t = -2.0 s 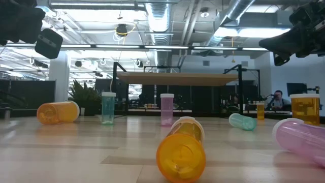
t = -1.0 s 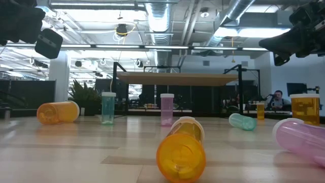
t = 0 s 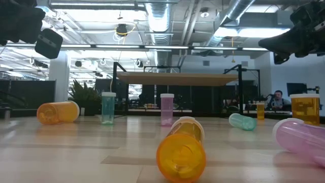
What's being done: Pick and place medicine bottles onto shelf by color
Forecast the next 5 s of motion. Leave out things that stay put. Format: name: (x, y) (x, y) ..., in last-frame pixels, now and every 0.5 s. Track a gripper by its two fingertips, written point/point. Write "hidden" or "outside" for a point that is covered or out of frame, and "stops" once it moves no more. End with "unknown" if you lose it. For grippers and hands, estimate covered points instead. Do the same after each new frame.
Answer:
robot's right gripper: (260, 44)/(259, 45) (259, 41)/(258, 42) (253, 47)/(253, 49) (252, 55)/(251, 60) (251, 36)/(250, 43) (252, 33)/(251, 39) (252, 33)/(251, 39) (252, 33)/(251, 39) (252, 30)/(251, 36) stops

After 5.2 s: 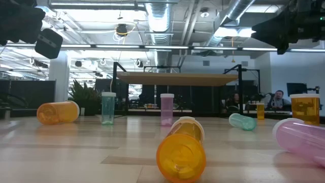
robot's left gripper: (40, 14)/(40, 14) (40, 15)/(40, 15) (40, 14)/(40, 14) (40, 14)/(40, 14) (51, 18)/(51, 18) (54, 19)/(54, 19) stops
robot's right gripper: (252, 28)/(251, 35) (261, 2)/(256, 12) outside/(263, 1) outside/(263, 2) outside/(261, 3) outside/(261, 4) (256, 15)/(255, 22) (250, 33)/(254, 39) (254, 57)/(263, 60) (259, 74)/(270, 75) (262, 84)/(274, 85)

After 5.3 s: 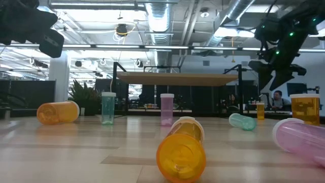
small orange pill bottle: (261, 111) (261, 111) (261, 111) (261, 111) (261, 111) (260, 111) (257, 110) (253, 98) (246, 75) (229, 48) (212, 57)
robot's right gripper: (259, 89)/(271, 90) (256, 92)/(267, 93) (261, 98)/(274, 99) (257, 97)/(269, 98) (253, 101)/(266, 102) (253, 107)/(263, 107) (254, 106)/(259, 107) (249, 93)/(254, 94) (242, 65)/(247, 67) (225, 40)/(230, 42) (209, 57)/(213, 58)

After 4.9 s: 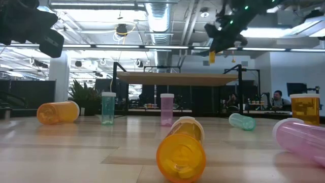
small orange pill bottle: (212, 55) (209, 62) (206, 68) stops
robot's left gripper: (54, 19)/(54, 19) (54, 19)/(54, 19) (54, 19)/(54, 19) (54, 19)/(54, 19) (54, 19)/(54, 19) (54, 19)/(54, 19) (55, 17)/(55, 17) (65, 23)/(65, 23) (76, 9)/(76, 9) outside outside
robot's right gripper: (210, 52)/(214, 53) (206, 67)/(210, 68) (203, 71)/(207, 71) (203, 72)/(209, 73) (208, 61)/(217, 63) (225, 39)/(230, 44) (244, 33)/(244, 41) (250, 32)/(249, 41) (264, 35)/(263, 41) (260, 31)/(261, 36) (260, 30)/(260, 36)

